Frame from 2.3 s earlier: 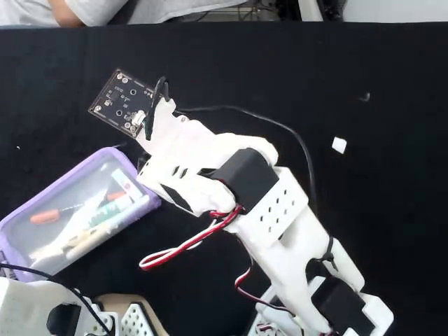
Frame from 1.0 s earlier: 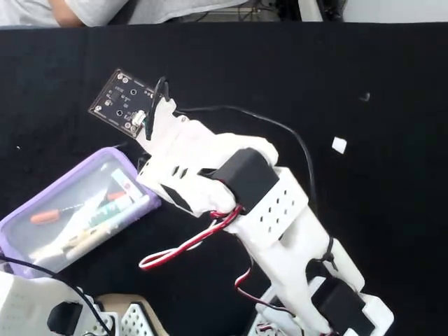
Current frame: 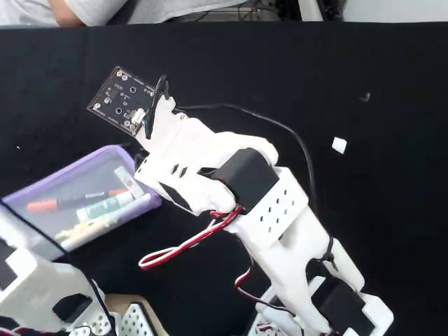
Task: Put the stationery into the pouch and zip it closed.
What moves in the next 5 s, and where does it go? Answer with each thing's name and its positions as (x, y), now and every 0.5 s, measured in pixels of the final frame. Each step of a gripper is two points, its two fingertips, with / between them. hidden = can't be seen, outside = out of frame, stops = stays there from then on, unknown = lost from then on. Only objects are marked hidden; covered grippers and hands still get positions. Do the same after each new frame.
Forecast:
translucent purple zipper pouch: (78, 202) (109, 183) (143, 164) (177, 145) (185, 148) (176, 205) (195, 218) (193, 221) (203, 228) (203, 226) (208, 226)
left gripper: outside outside outside (175, 48)/(186, 56) (193, 59)/(204, 66) (204, 99)/(216, 108) (233, 121)/(242, 132) (228, 131)/(238, 142) (254, 142)/(261, 153) (244, 130)/(252, 140) (248, 133)/(255, 143)
right gripper: (132, 153)/(137, 148) (190, 148)/(197, 143) (253, 142)/(261, 139) (316, 137)/(325, 134) (364, 129)/(381, 125) (357, 114)/(403, 93) (338, 128)/(394, 107) (296, 162)/(340, 128) (301, 251)/(336, 208) (244, 243)/(258, 203) (237, 242)/(247, 209)

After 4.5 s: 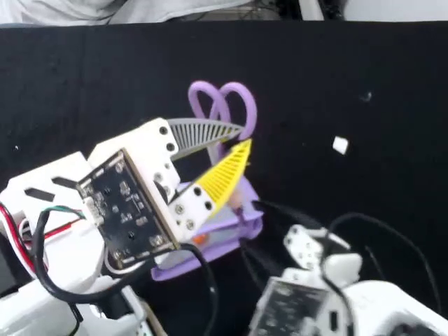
translucent purple zipper pouch: (203, 225) (209, 226) (207, 222) (205, 218) (203, 213) (198, 215) (193, 216) (188, 218) (184, 214) (180, 210) (176, 206)
left gripper: (244, 129)/(251, 139) (249, 133)/(255, 144) (239, 126)/(246, 136) (230, 118)/(237, 129) (221, 111)/(228, 121) (220, 111)/(228, 121) (219, 111)/(227, 121) (218, 111)/(226, 121) (181, 109)/(189, 119) (143, 108)/(151, 117) (105, 106)/(114, 115)
right gripper: (240, 242)/(252, 202) (237, 242)/(247, 209) (235, 238)/(242, 205) (233, 235)/(238, 200) (232, 232)/(233, 195) (228, 227)/(228, 197) (223, 222)/(224, 199) (219, 217)/(219, 200) (216, 215)/(216, 201) (212, 213)/(213, 203) (209, 211)/(209, 204)

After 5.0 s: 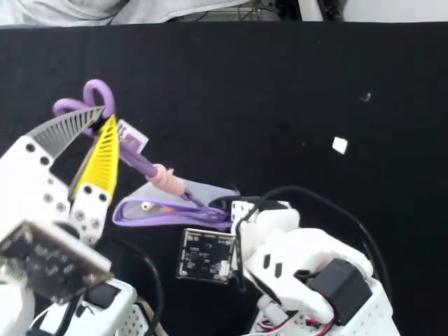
translucent purple zipper pouch: (176, 206) (176, 202) (175, 201) (148, 187) (144, 188) (144, 205) (125, 220) (117, 208) (133, 190) (149, 184) (156, 177)
left gripper: (105, 106)/(114, 115) (76, 126)/(85, 132) (41, 133)/(50, 137) (0, 136)/(3, 141) (8, 137)/(18, 140) (39, 138)/(48, 141) (44, 136)/(53, 138) (45, 99)/(57, 100) (123, 49)/(136, 51) (191, 25)/(204, 27) (211, 20)/(224, 22)
right gripper: (209, 211)/(209, 204) (209, 211)/(209, 204) (206, 211)/(208, 204) (162, 191)/(165, 183) (159, 188)/(162, 179) (161, 189)/(166, 178) (140, 214)/(143, 199) (137, 226)/(145, 197) (164, 219)/(179, 182) (153, 224)/(169, 185) (137, 209)/(155, 173)

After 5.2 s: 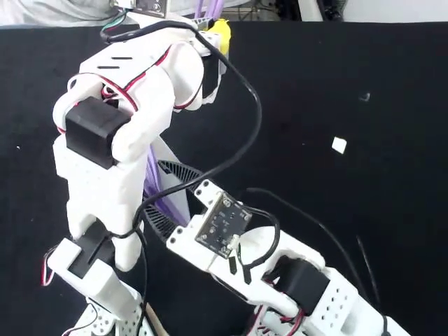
translucent purple zipper pouch: (158, 172) (163, 163) (154, 155) (164, 148) (173, 152) (167, 151) (165, 146) (162, 145) (155, 147) (148, 168) (138, 185)
left gripper: (212, 18)/(225, 20) (210, 21)/(223, 23) (204, 24)/(217, 26) (128, 15)/(142, 13) (31, 21)/(42, 18) (0, 36)/(3, 34) (0, 43)/(1, 41) (1, 42)/(8, 41) (21, 40)/(34, 41) (67, 43)/(79, 43) (81, 37)/(94, 37)
right gripper: (139, 196)/(158, 161) (151, 171)/(172, 141) (139, 161)/(156, 137) (158, 154)/(174, 143) (173, 160)/(187, 150) (170, 156)/(186, 146) (175, 152)/(191, 142) (178, 153)/(192, 142) (178, 155)/(192, 140) (168, 168)/(187, 140) (159, 181)/(183, 142)

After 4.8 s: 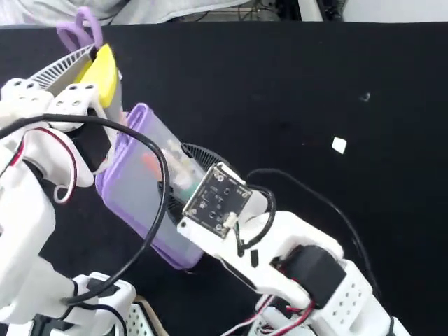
translucent purple zipper pouch: (155, 187) (113, 183) (71, 179) (123, 190) (176, 180) (153, 194) (142, 202) (134, 202) (136, 200) (141, 198) (140, 195)
left gripper: (94, 45)/(107, 44) (60, 26)/(75, 26) (26, 7)/(42, 7) (93, 13)/(109, 14) (110, 34)/(124, 35) (29, 59)/(43, 57) (27, 61)/(41, 57) (46, 49)/(59, 46) (50, 45)/(64, 42) (51, 44)/(64, 41) (72, 32)/(85, 30)
right gripper: (158, 182)/(181, 144) (162, 180)/(187, 141) (166, 177)/(194, 138) (180, 167)/(210, 133) (181, 174)/(207, 141) (165, 203)/(185, 166) (151, 295)/(153, 246) (138, 312)/(136, 264) (149, 266)/(155, 222) (163, 232)/(179, 190) (132, 255)/(142, 209)

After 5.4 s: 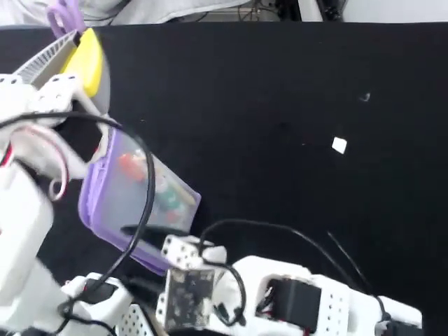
translucent purple zipper pouch: (139, 201) (141, 196) (142, 193) (144, 184) (177, 164) (221, 155) (216, 155) (212, 155) (207, 151) (203, 145) (200, 141)
left gripper: (77, 30)/(90, 28) (97, 23)/(110, 21) (113, 18)/(125, 15) (150, 13)/(163, 11) (239, 5)/(252, 5) (267, 10)/(280, 12) (211, 10)/(224, 12) (155, 10)/(169, 11) (131, 35)/(155, 40) (129, 76)/(168, 88) (128, 100)/(176, 117)
right gripper: (120, 279)/(120, 229) (122, 257)/(127, 213) (130, 226)/(141, 189) (177, 162)/(203, 134) (236, 116)/(270, 100) (250, 112)/(284, 102) (223, 129)/(255, 112) (196, 146)/(226, 123) (186, 152)/(213, 131) (188, 149)/(211, 137) (190, 148)/(209, 140)

